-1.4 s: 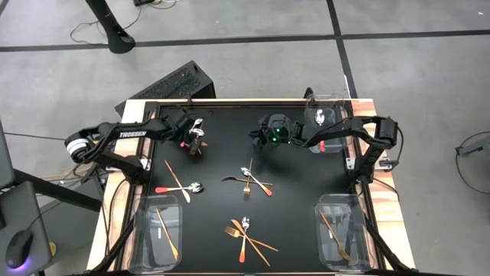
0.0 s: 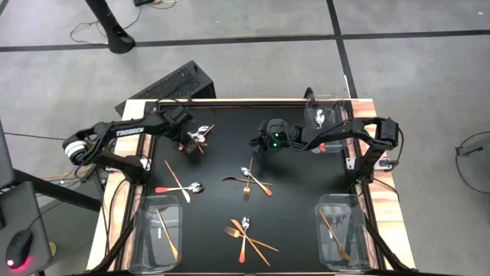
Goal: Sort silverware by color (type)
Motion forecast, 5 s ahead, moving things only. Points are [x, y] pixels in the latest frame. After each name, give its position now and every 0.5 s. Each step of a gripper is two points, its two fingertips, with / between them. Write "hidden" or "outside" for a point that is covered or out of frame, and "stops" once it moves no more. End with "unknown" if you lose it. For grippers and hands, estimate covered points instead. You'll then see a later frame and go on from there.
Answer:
silver spoon with red handle: [194, 136] [208, 137] [221, 137] [234, 138] [241, 140] [256, 131] [280, 128] [305, 127] [325, 126] stops
robot's left gripper: [190, 141]/[190, 142] [213, 143]/[213, 143] [224, 144]/[224, 144] [231, 144]/[231, 144] [236, 146]/[236, 147] [234, 138]/[235, 141] [228, 125]/[230, 128] [227, 125]/[229, 127] [226, 126]/[228, 128] [225, 124]/[226, 127] [227, 128]/[228, 130]
robot's right gripper: [248, 145]/[251, 142] [241, 144]/[242, 142] [235, 140]/[237, 134] [234, 139]/[235, 132] [235, 138]/[235, 136] [247, 132]/[247, 132] [306, 112]/[307, 112] [322, 122]/[323, 121] [318, 124]/[325, 122] [295, 126]/[303, 123] [279, 140]/[285, 134]

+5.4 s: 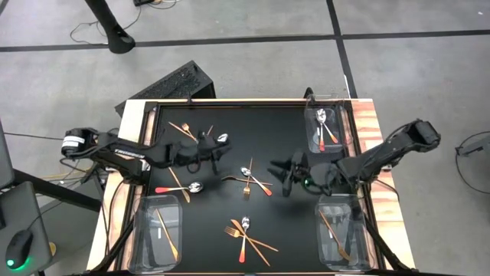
robot's left gripper: [231, 145]/[232, 148] [214, 167]/[216, 171] [200, 186]/[201, 189] [193, 188]/[195, 192] [194, 160]/[195, 163] [193, 138]/[195, 140] [200, 136]/[202, 139] [209, 147]/[210, 151] [214, 163]/[214, 167] [215, 160]/[216, 164] [218, 166]/[218, 170]
robot's right gripper: [267, 169]/[270, 162] [256, 194]/[259, 186] [244, 202]/[248, 196] [245, 200]/[250, 194] [244, 196]/[249, 189] [242, 181]/[247, 175] [250, 181]/[255, 174] [254, 194]/[259, 187] [253, 196]/[257, 191] stops

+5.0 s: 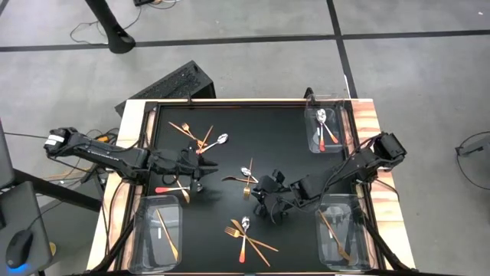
robot's left gripper: [218, 166]/[218, 170] [215, 180]/[215, 184] [210, 185]/[210, 187] [207, 201]/[207, 201] [207, 211]/[207, 211] [205, 206]/[205, 207] [205, 199]/[205, 200] [203, 180]/[203, 181] [199, 161]/[200, 162] [201, 158]/[202, 159] [200, 134]/[202, 136]
robot's right gripper: [251, 195]/[253, 191] [248, 203]/[250, 199] [248, 203]/[250, 199] [251, 213]/[253, 209] [246, 227]/[248, 222] [245, 230]/[249, 223] [246, 203]/[249, 197] [237, 190]/[239, 184] [241, 167]/[243, 161] [233, 165]/[235, 160] [234, 156]/[236, 151]

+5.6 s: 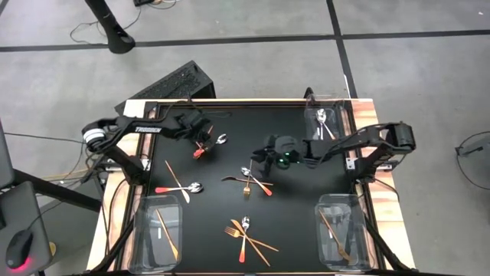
gold fork: [204, 143] [204, 143] [195, 146] [199, 148] [207, 149] [218, 151] [220, 152] [227, 156] [271, 171] [313, 198] [327, 224]
robot's left gripper: [206, 133]/[209, 137] [206, 136]/[208, 139] [206, 141]/[206, 142] [196, 135]/[196, 135] [214, 144]/[214, 144] [222, 146]/[222, 146] [224, 148]/[224, 148] [225, 145]/[225, 149] [225, 141]/[226, 146] [219, 127]/[222, 131] [217, 122]/[220, 126]
robot's right gripper: [250, 158]/[253, 153] [250, 156]/[252, 152] [249, 160]/[252, 156] [250, 157]/[253, 153] [243, 160]/[245, 156] [225, 160]/[228, 151] [219, 153]/[221, 148] [227, 155]/[227, 155] [279, 168]/[279, 168] [334, 211]/[334, 211] [348, 235]/[350, 233]

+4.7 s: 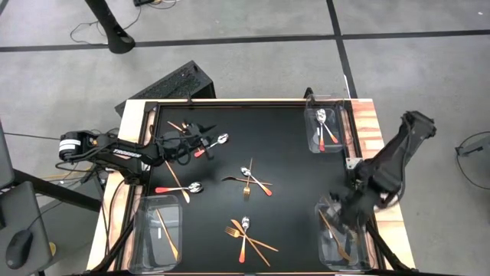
gold fork: [329, 209] [326, 235] [323, 243] stops
gold fork: [247, 181] [247, 181] [247, 181] [247, 181] [247, 181] [246, 177] [246, 169] [257, 156] [299, 181] [323, 211] [335, 229]
gold fork: [249, 179] [249, 179] [249, 179] [249, 179] hidden hidden hidden [277, 179] stops
silver spoon with red handle: [256, 181] [256, 181] [256, 181] [256, 181] [256, 181] [258, 178] [260, 173] [265, 162] stops
robot's left gripper: [218, 125]/[220, 129] [217, 123]/[220, 127] [220, 128]/[223, 132] [222, 140]/[224, 145] [219, 139]/[220, 144] [218, 140]/[220, 144] [218, 143]/[219, 148] [212, 139]/[213, 144] [211, 135]/[213, 139] [210, 131]/[213, 135] [210, 125]/[213, 130]
robot's right gripper: [343, 226]/[343, 225] [343, 234]/[347, 231] [299, 201]/[302, 196] [244, 180]/[246, 174] [235, 182]/[237, 176] [242, 181]/[242, 178] [238, 168]/[238, 168] [252, 151]/[252, 151] [295, 181]/[295, 181] [332, 216]/[332, 216] [341, 226]/[342, 226]

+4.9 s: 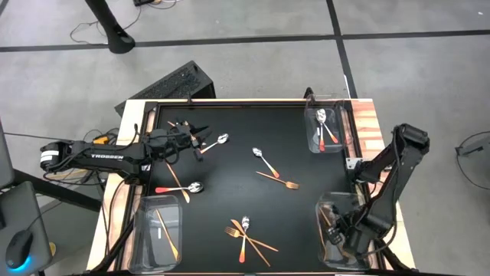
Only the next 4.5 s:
silver spoon with red handle: [266, 163] [266, 163] [266, 163] [266, 163] [266, 163] [266, 163] hidden hidden [323, 122] [323, 122]
robot's left gripper: [210, 126]/[213, 131] [211, 126]/[213, 130] [215, 136]/[216, 141] [217, 145]/[217, 150] [207, 146]/[209, 150] [203, 141]/[205, 146] [204, 138]/[206, 143] [204, 140]/[206, 144] [202, 143]/[204, 147] [202, 143]/[204, 147]
robot's right gripper: [340, 226]/[341, 225] [345, 228]/[349, 226] [322, 213]/[327, 209] [277, 184]/[281, 180] [259, 156]/[264, 152] [259, 160]/[263, 156] [269, 136]/[269, 136] [311, 110]/[312, 109] [306, 108]/[309, 106] [250, 128]/[252, 126]

